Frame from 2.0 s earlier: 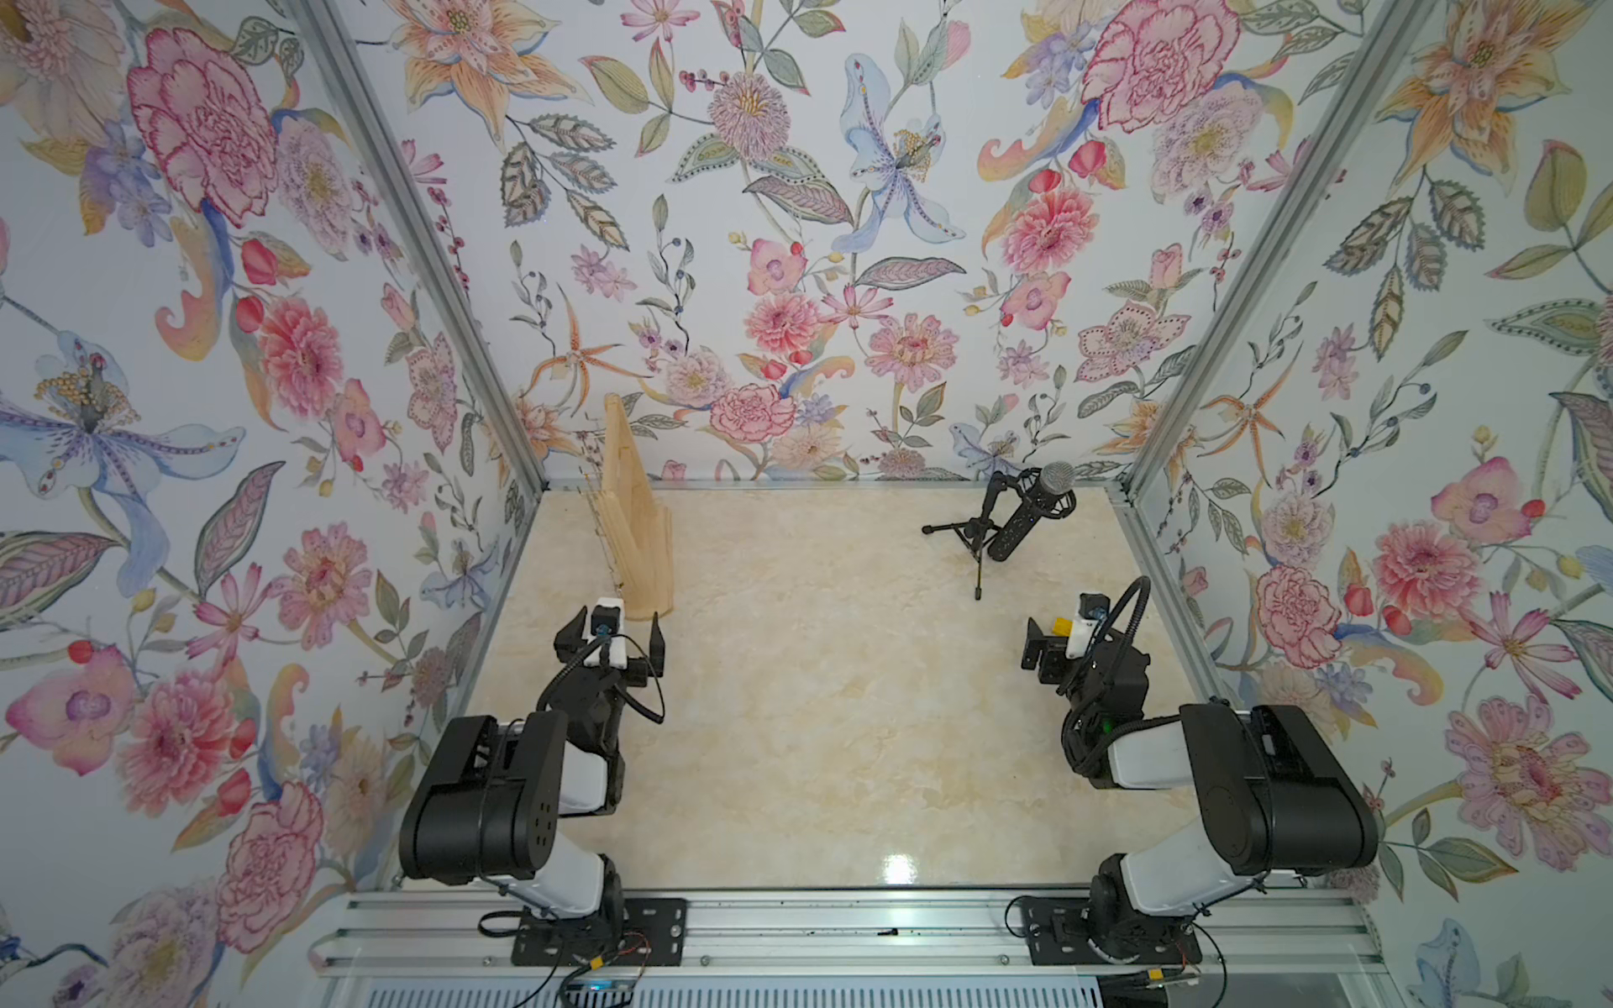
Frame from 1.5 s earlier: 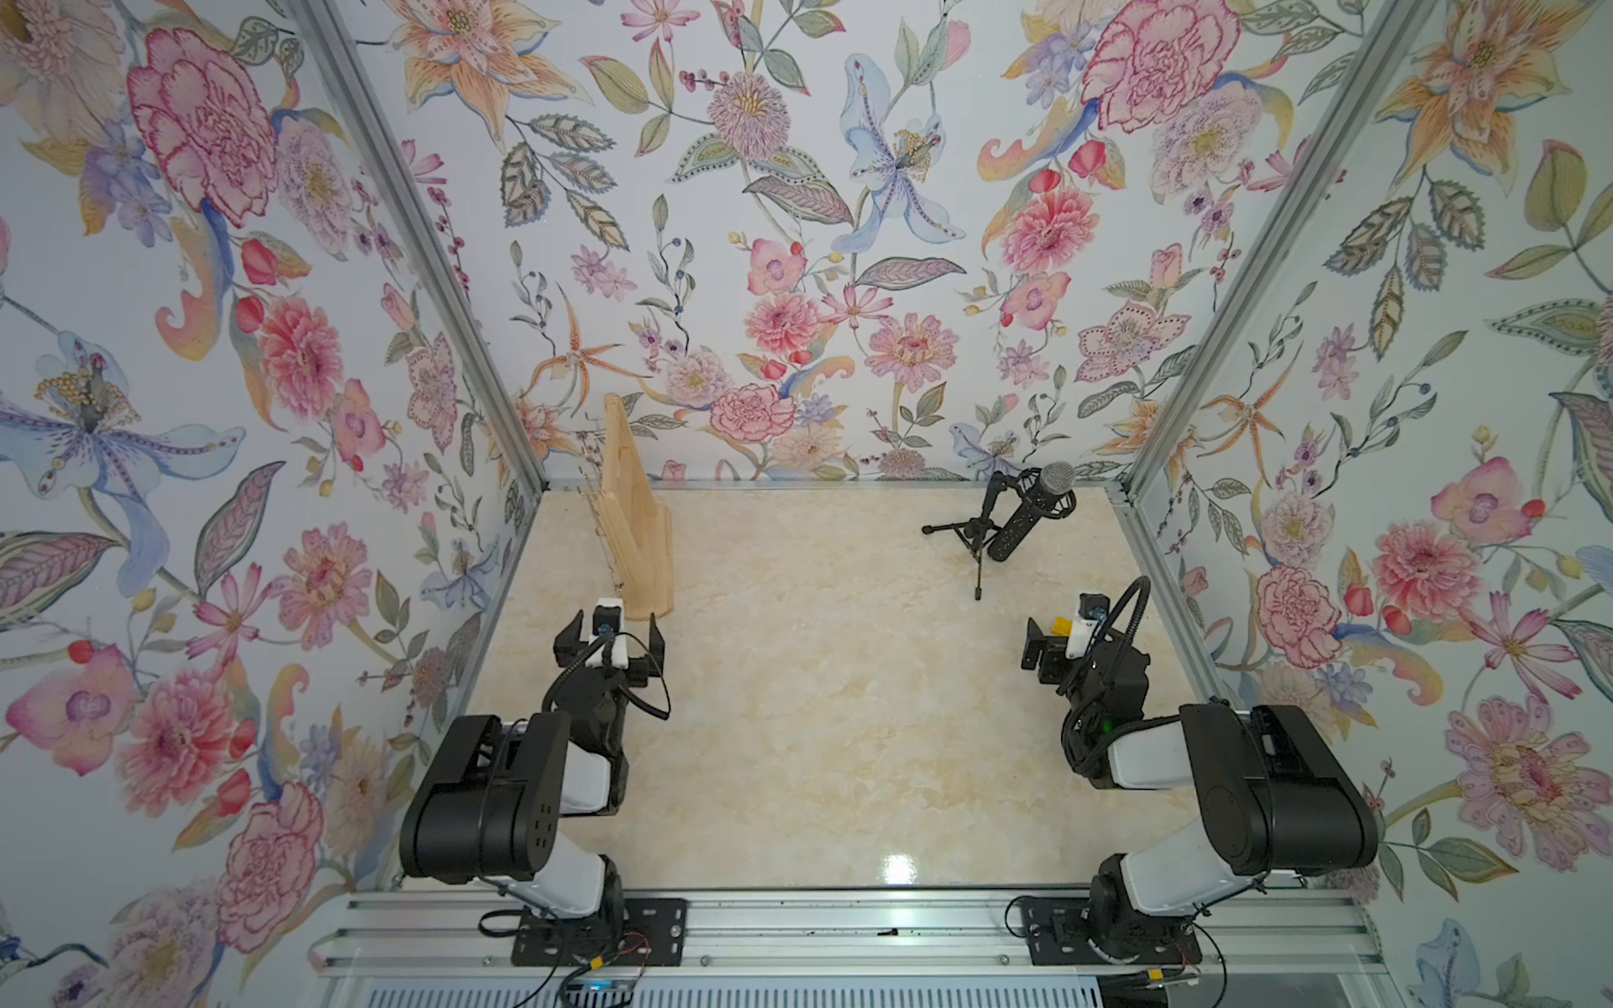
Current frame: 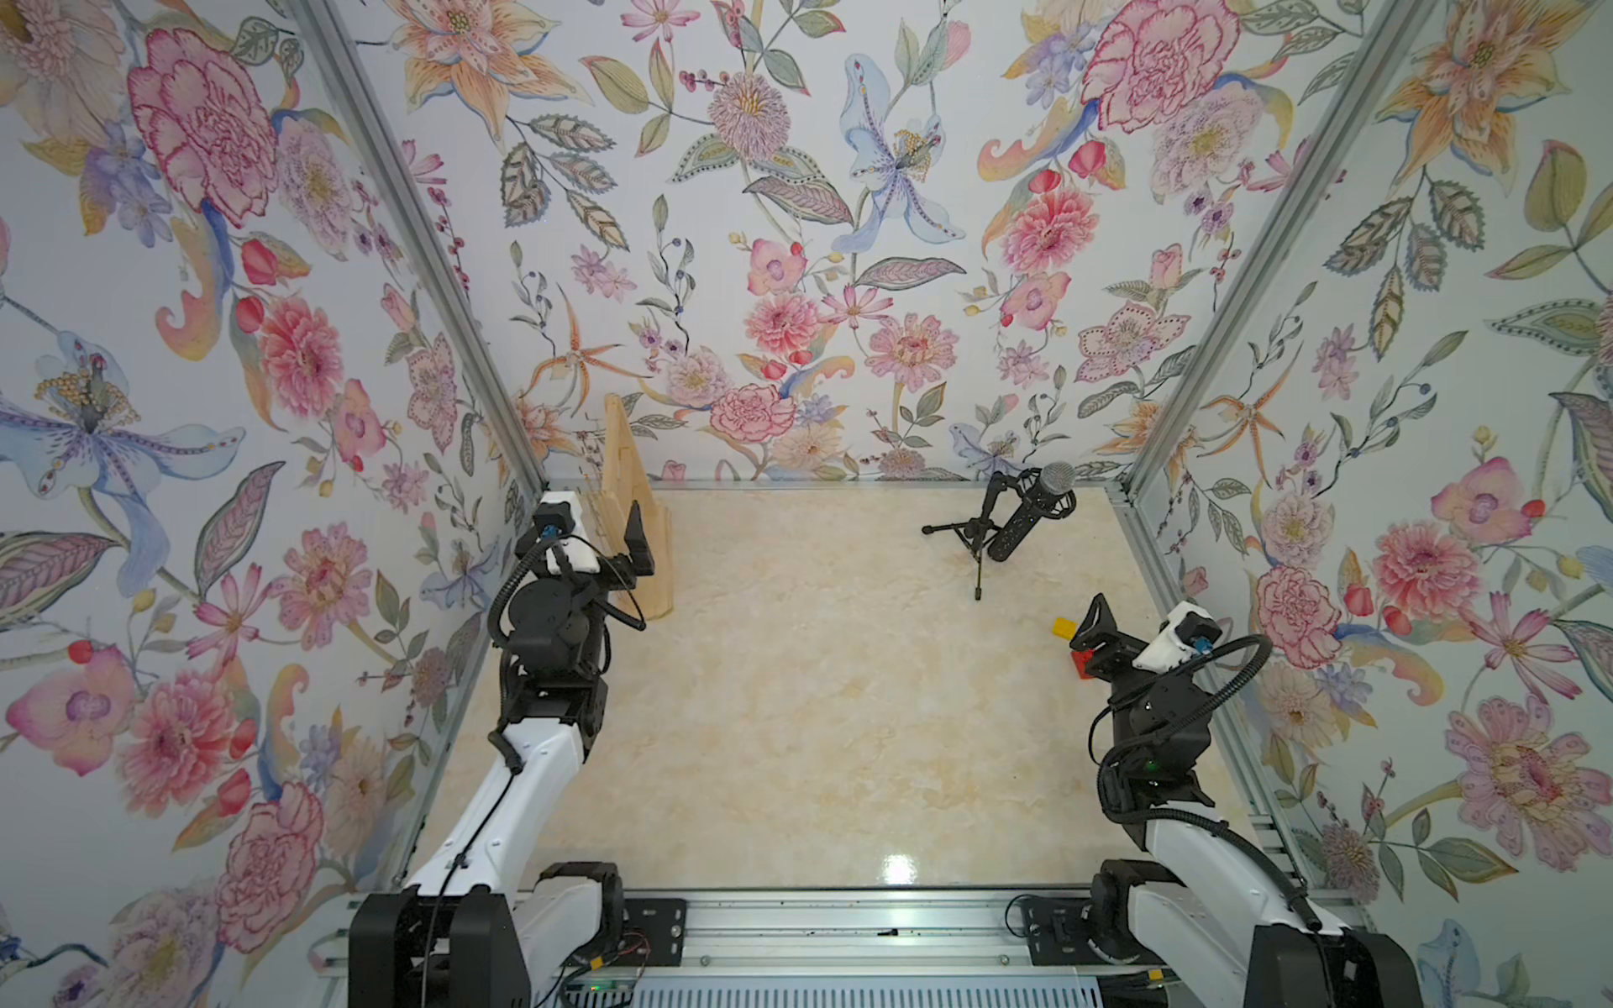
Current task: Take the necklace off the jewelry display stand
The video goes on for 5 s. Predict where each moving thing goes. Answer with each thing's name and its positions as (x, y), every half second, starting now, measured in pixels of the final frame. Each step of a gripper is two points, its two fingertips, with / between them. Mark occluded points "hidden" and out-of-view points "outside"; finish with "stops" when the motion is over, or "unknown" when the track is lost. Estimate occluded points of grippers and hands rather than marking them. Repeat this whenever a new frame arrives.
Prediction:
wooden jewelry display stand: (633, 517) (633, 517) (633, 517) (633, 517) (633, 517) (637, 517) (646, 515) (670, 510) (686, 507) stops
robot's left gripper: (560, 507)/(636, 504) (615, 471)/(685, 471) (676, 510)/(747, 522) (593, 461)/(664, 450) (564, 487)/(618, 471) (582, 493)/(630, 480) (606, 493)/(644, 481) (655, 492)/(695, 481) (676, 485)/(734, 468) (680, 486)/(742, 469) (647, 491)/(716, 477)
robot's right gripper: (1098, 597)/(1162, 623) (1126, 614)/(1174, 656) (984, 565)/(1042, 569) (821, 697)/(861, 649) (809, 724)/(847, 671) (801, 730)/(838, 673) (802, 731)/(839, 674) (802, 730)/(839, 674) (802, 728)/(840, 672) (806, 718)/(847, 665) (834, 693)/(881, 649)

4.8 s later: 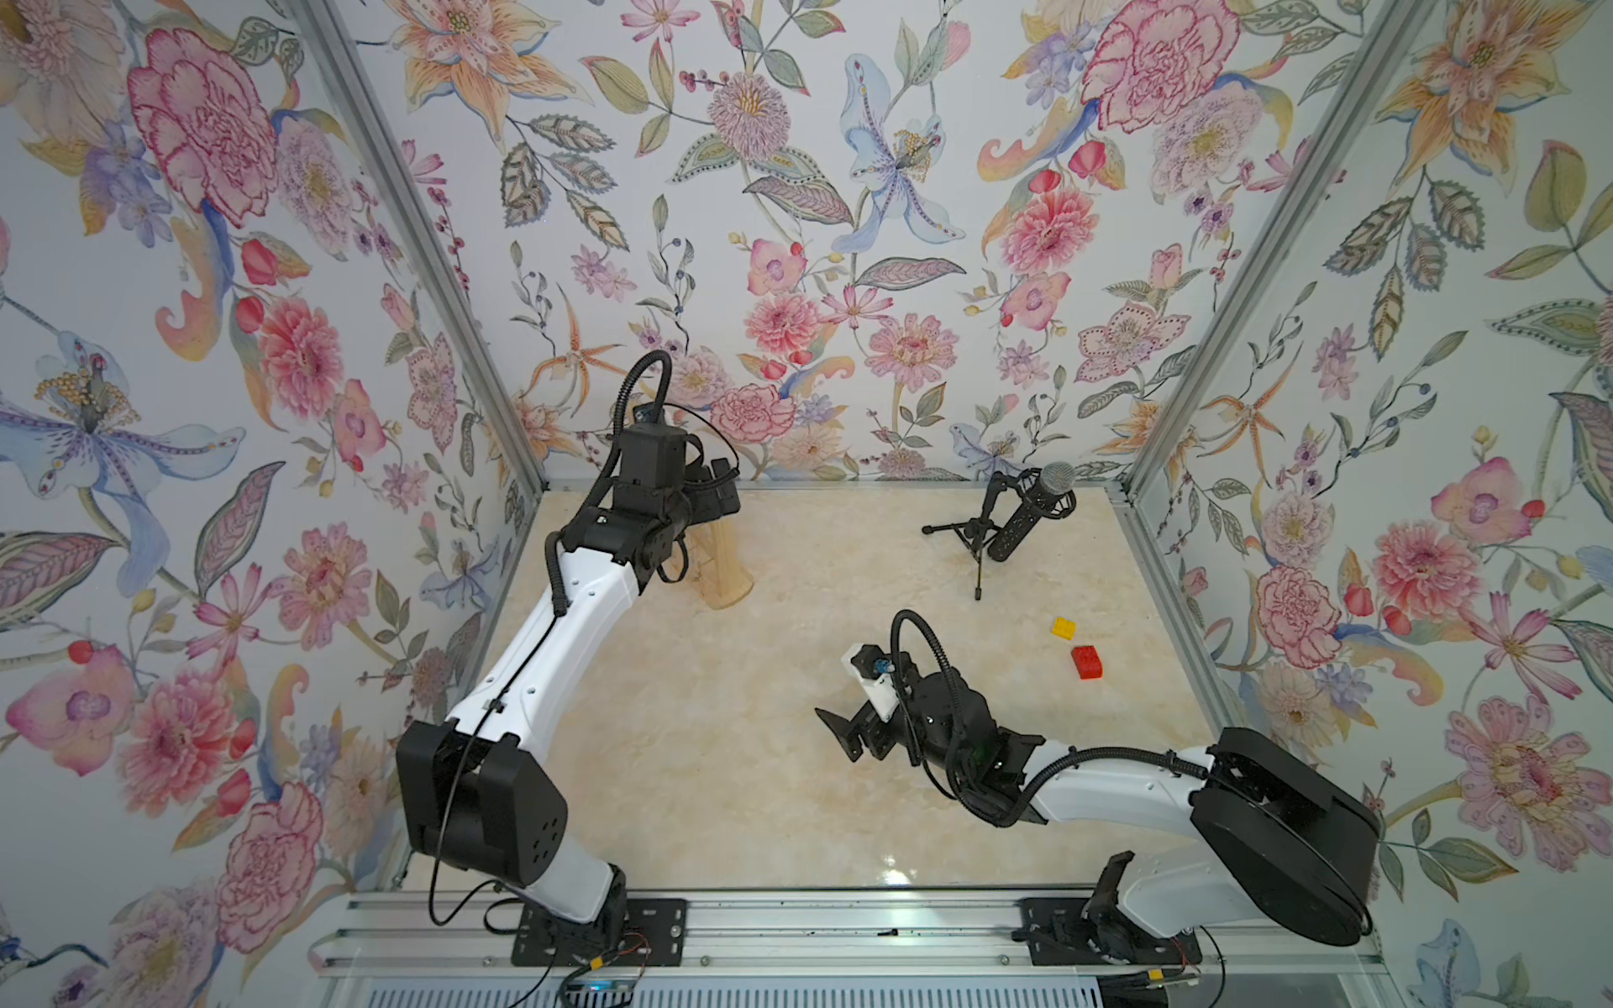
thin chain necklace: hidden hidden (686, 534) (686, 534) (687, 534) (688, 534) (697, 533) (707, 532) (720, 529) (739, 525) (754, 522)
robot's left gripper: (661, 490)/(727, 474) (608, 537)/(683, 526) (589, 621)/(662, 611) (574, 640)/(647, 626) stops
robot's right gripper: (818, 709)/(862, 660) (847, 628)/(893, 603) (727, 556)/(777, 547) (696, 532)/(743, 527) (699, 520)/(740, 517) (708, 510)/(749, 507) (714, 500)/(754, 495) (723, 515)/(756, 507) (736, 510)/(762, 504) (762, 504)/(790, 499) (778, 501)/(807, 495)

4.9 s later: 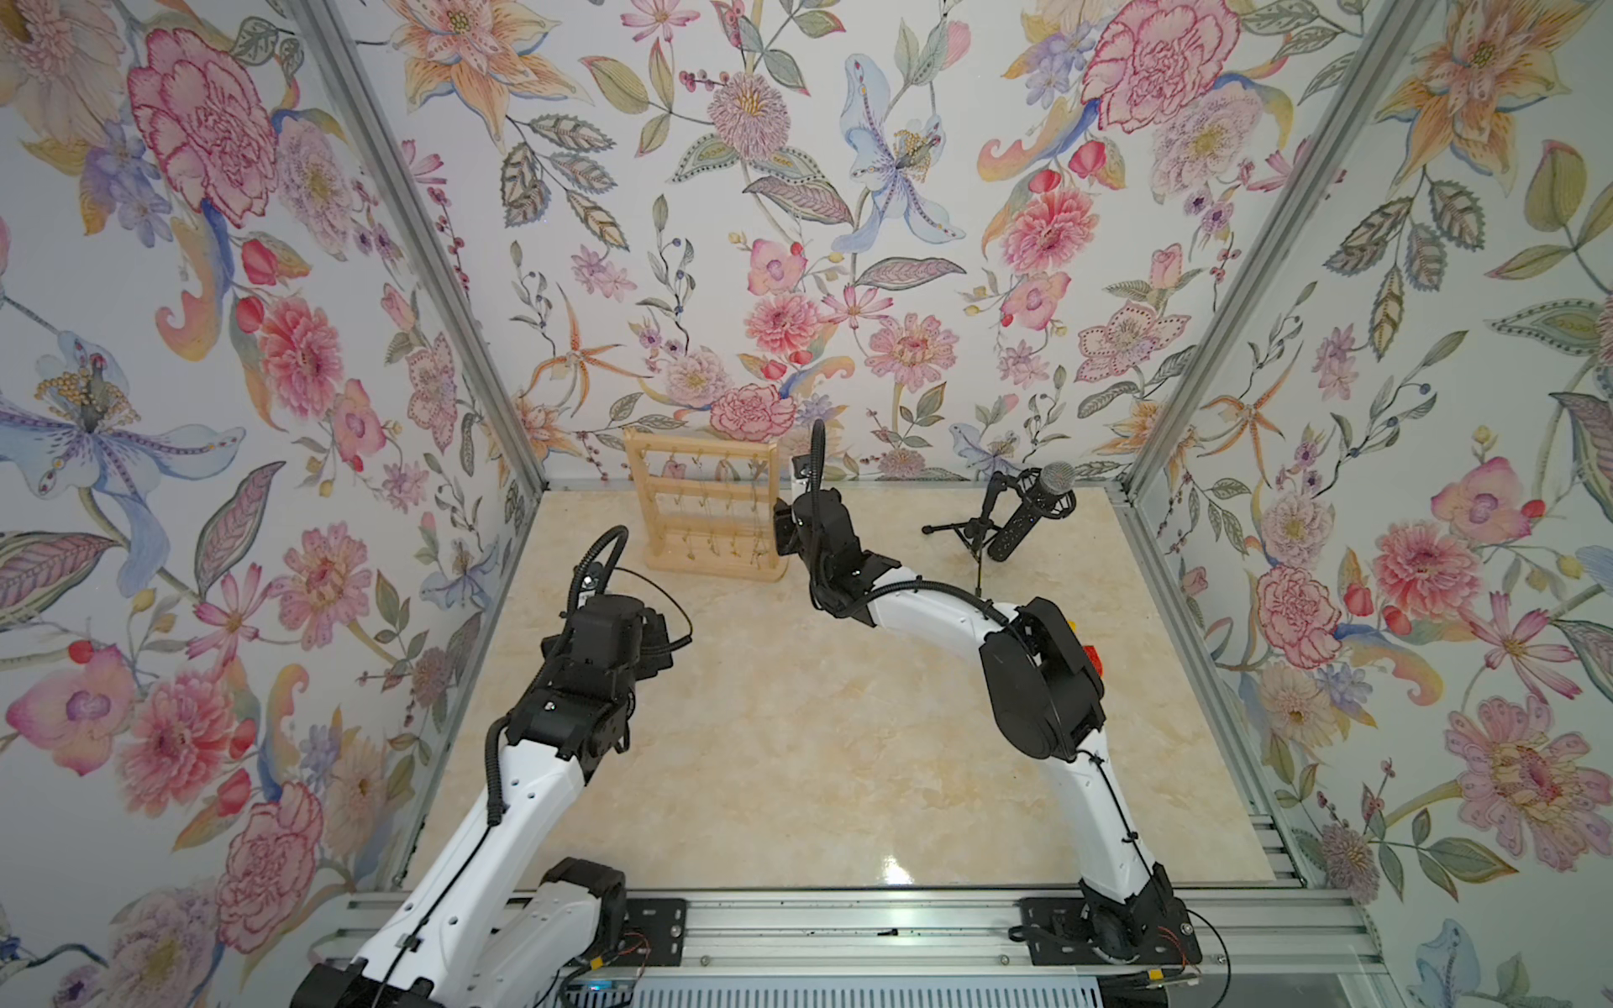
wooden jewelry display stand: (711, 509) (711, 509) (711, 509) (711, 509) (711, 509) (711, 509) (711, 513) (710, 526) (709, 524) (717, 525) (738, 526)
robot's right gripper: (778, 499)/(806, 494) (768, 498)/(799, 491) (759, 460)/(791, 454) (759, 472)/(789, 466) (761, 468)/(784, 465) (759, 465)/(778, 461) (763, 465)/(776, 463) (764, 463)/(773, 462) (766, 463)/(774, 461) (774, 462)/(782, 461) (799, 467)/(807, 466)

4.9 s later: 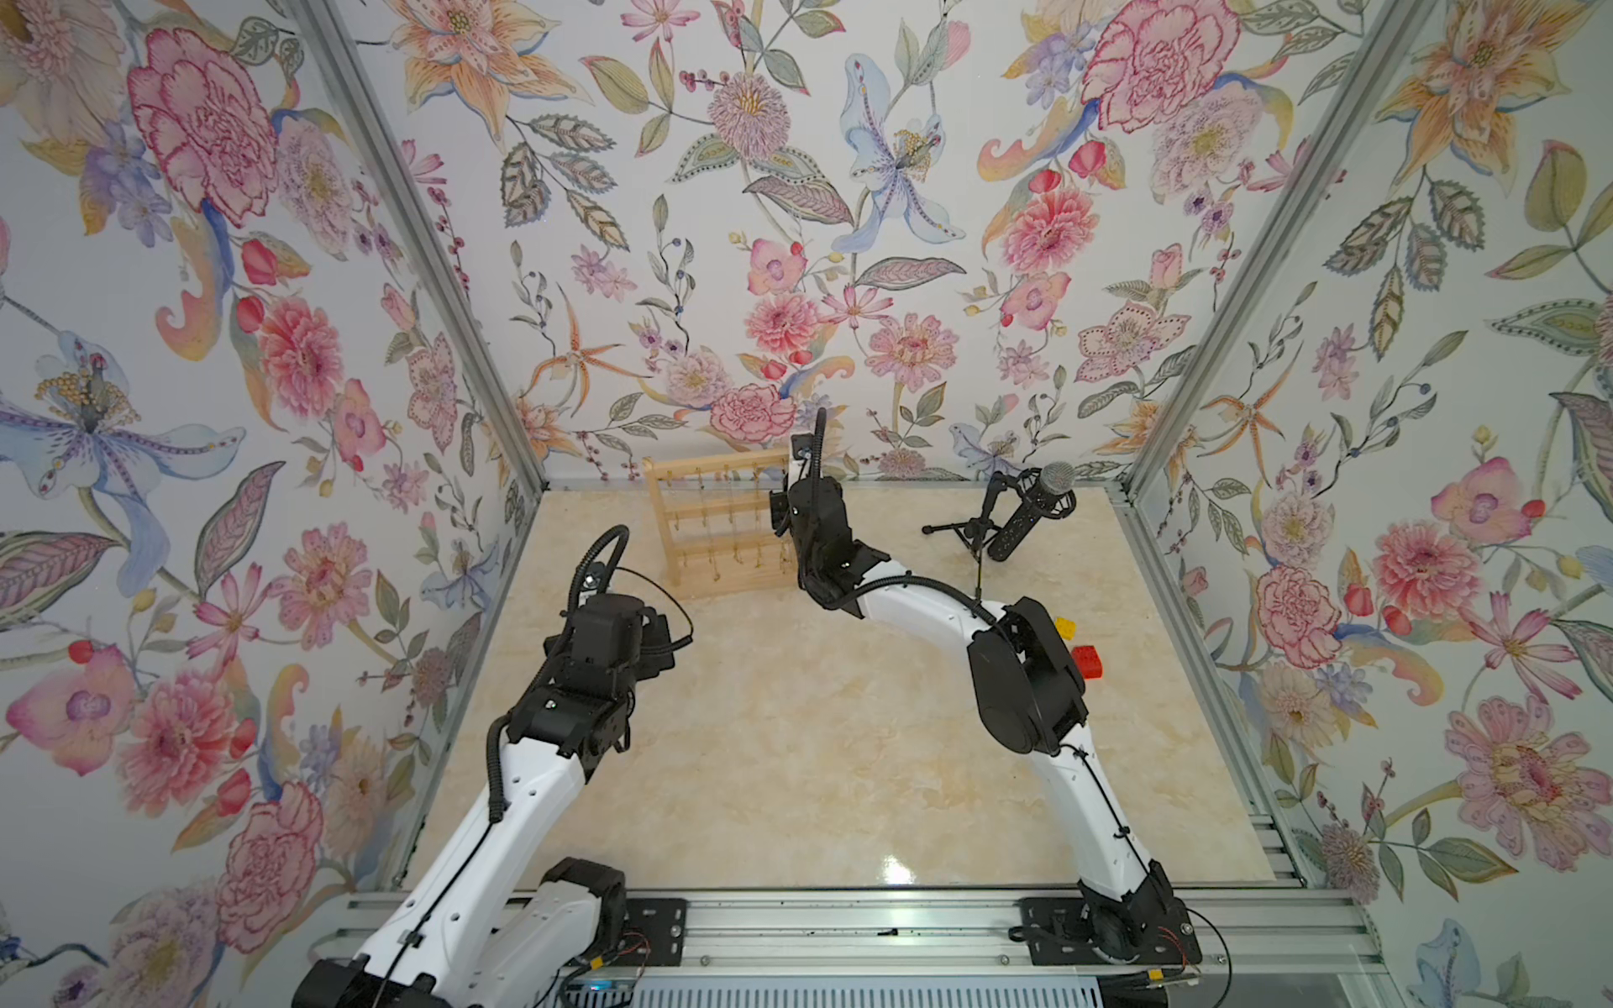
wooden jewelry display stand: (728, 527) (778, 524) (827, 522) (841, 524) (858, 524) stops
thin chain necklace: hidden hidden (880, 532) (894, 534) (909, 534) stops
robot's right gripper: (792, 465)/(800, 464) (838, 471)/(847, 471) (899, 474)/(908, 474) (913, 475)/(921, 475) (934, 475)/(942, 475) (936, 474)/(944, 474) (937, 479)/(948, 479) (933, 483)/(951, 484) (933, 488)/(958, 488) (934, 493)/(971, 493) (952, 502)/(994, 503)

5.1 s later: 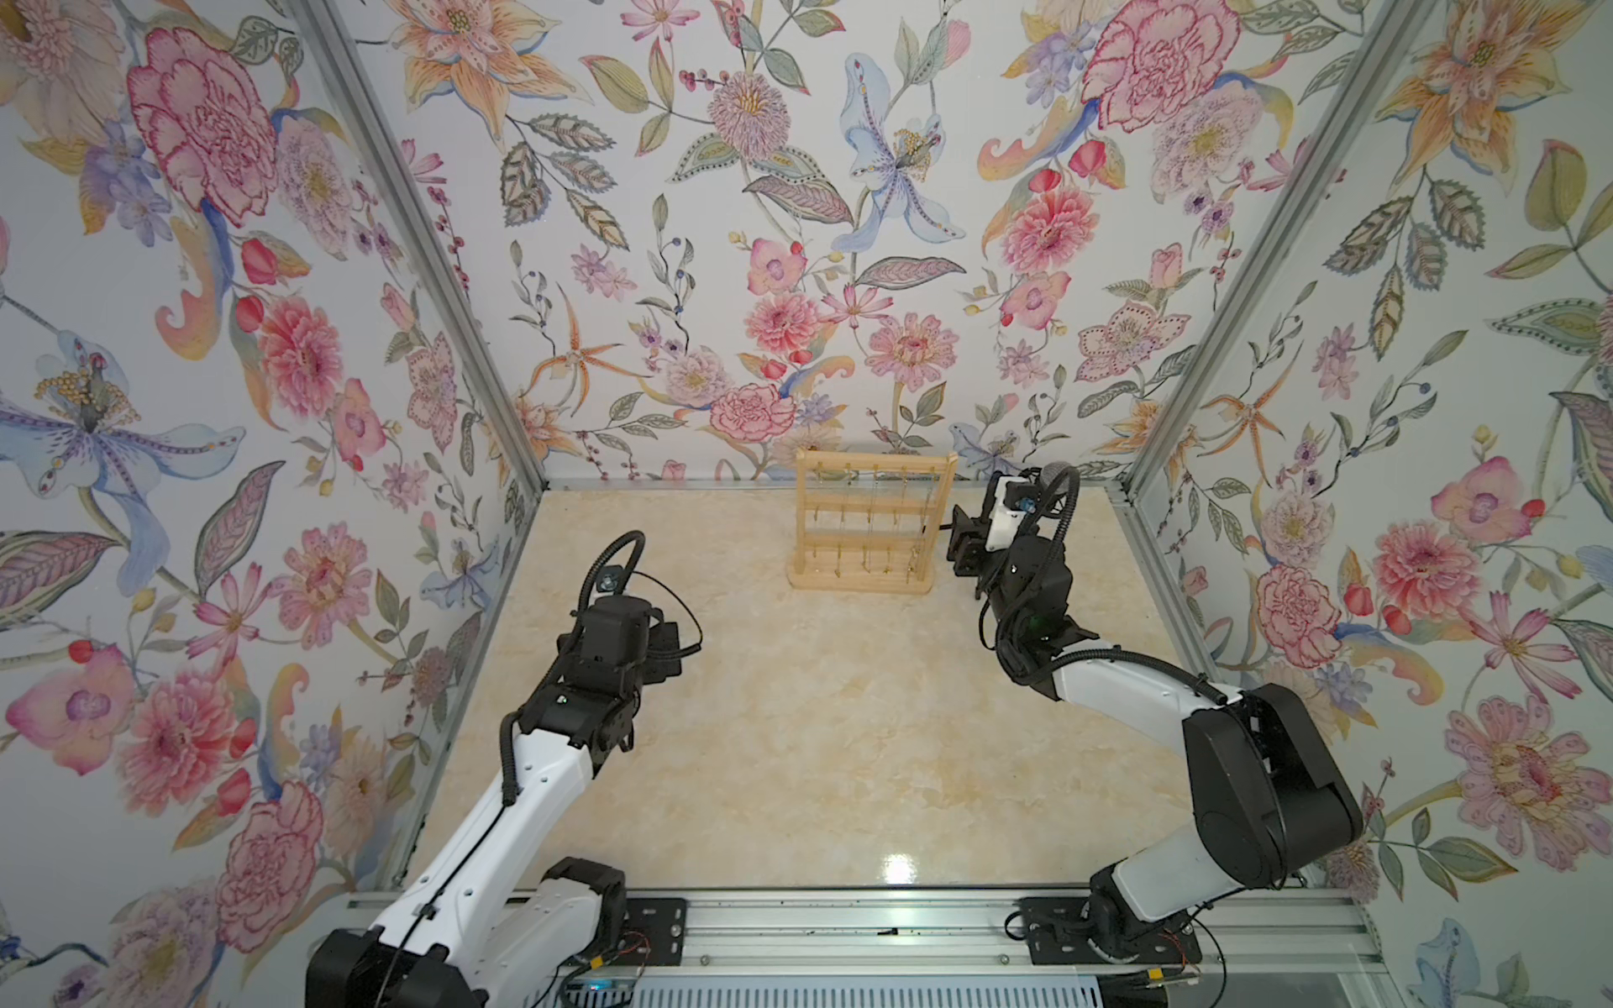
robot's left gripper: (590, 639)/(662, 631) (591, 636)/(663, 629) (660, 526)/(733, 522) (736, 430)/(806, 434) (753, 399)/(823, 406) (739, 413)/(805, 421) stops
robot's right gripper: (956, 508)/(999, 508) (972, 550)/(1008, 547) (965, 562)/(989, 552) (956, 553)/(971, 547) (927, 518)/(943, 515) (918, 498)/(934, 496) stops

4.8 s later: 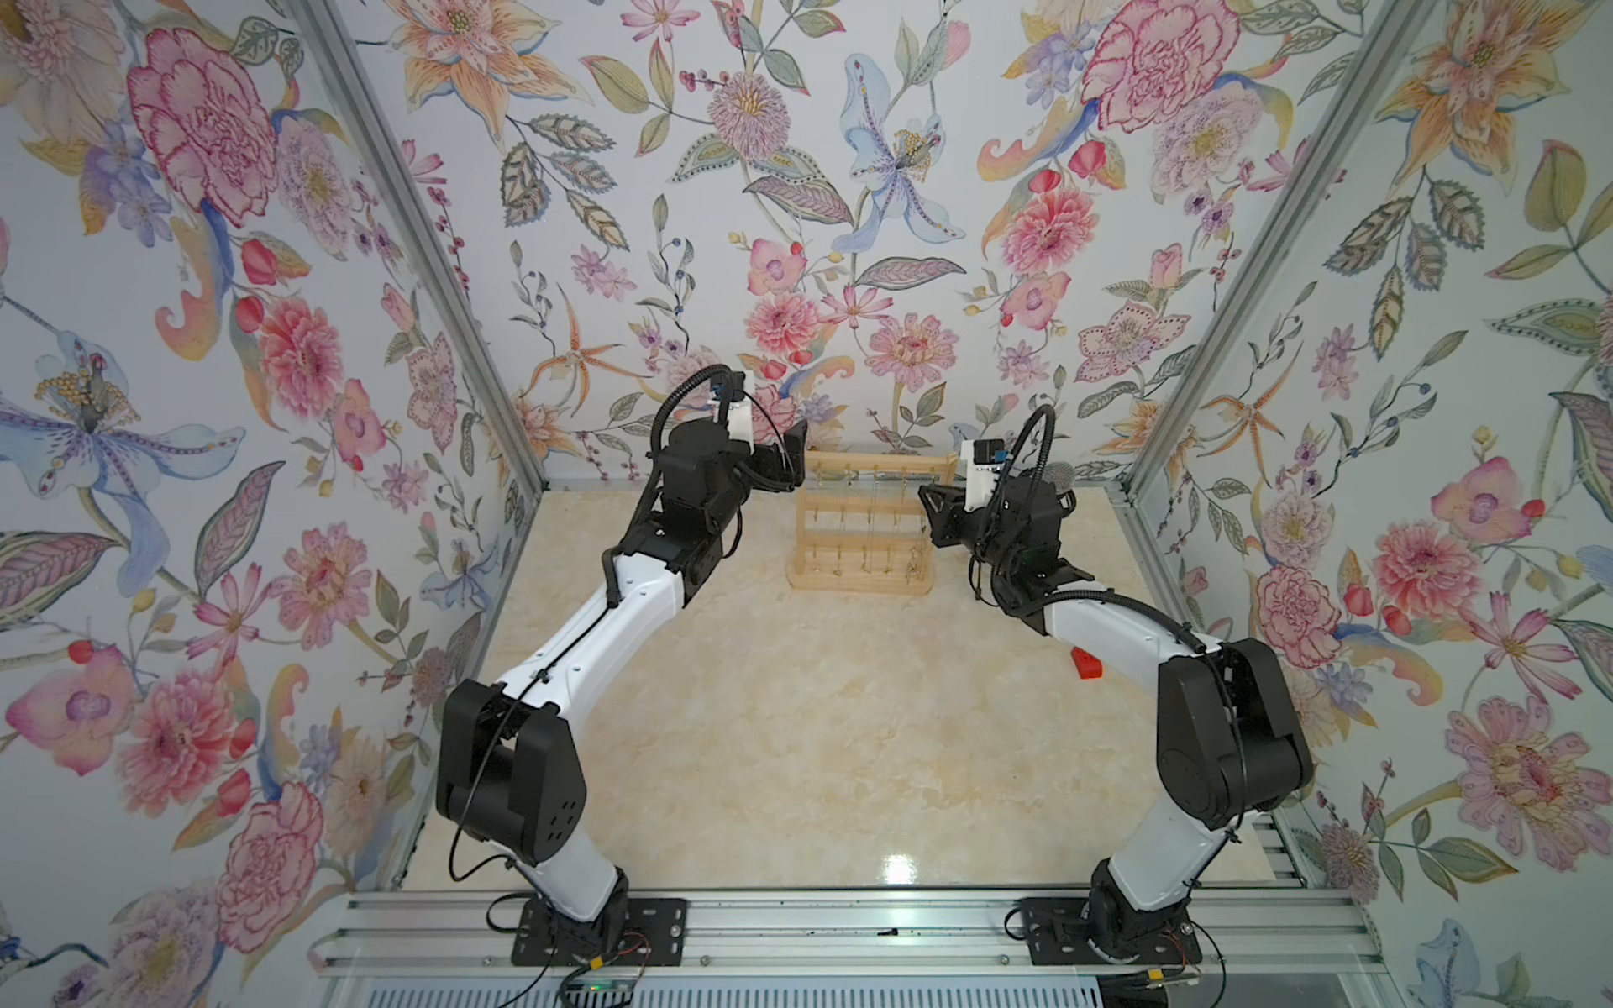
robot's left gripper: (738, 414)/(804, 423) (738, 414)/(804, 423) (738, 414)/(804, 423) (738, 414)/(804, 423) (738, 414)/(804, 423) (738, 415)/(804, 424) (738, 415)/(804, 425) (738, 416)/(804, 425) (738, 417)/(804, 426) (738, 417)/(804, 428) (778, 417)/(845, 437)
robot's right gripper: (919, 489)/(927, 488) (923, 488)/(926, 488) (924, 488)/(926, 488) (927, 486)/(929, 486) (925, 491)/(926, 491) (925, 488)/(927, 487) (927, 480)/(929, 479) (927, 468)/(929, 468) (926, 462)/(928, 462) (947, 458)/(949, 457) (943, 508)/(945, 507)

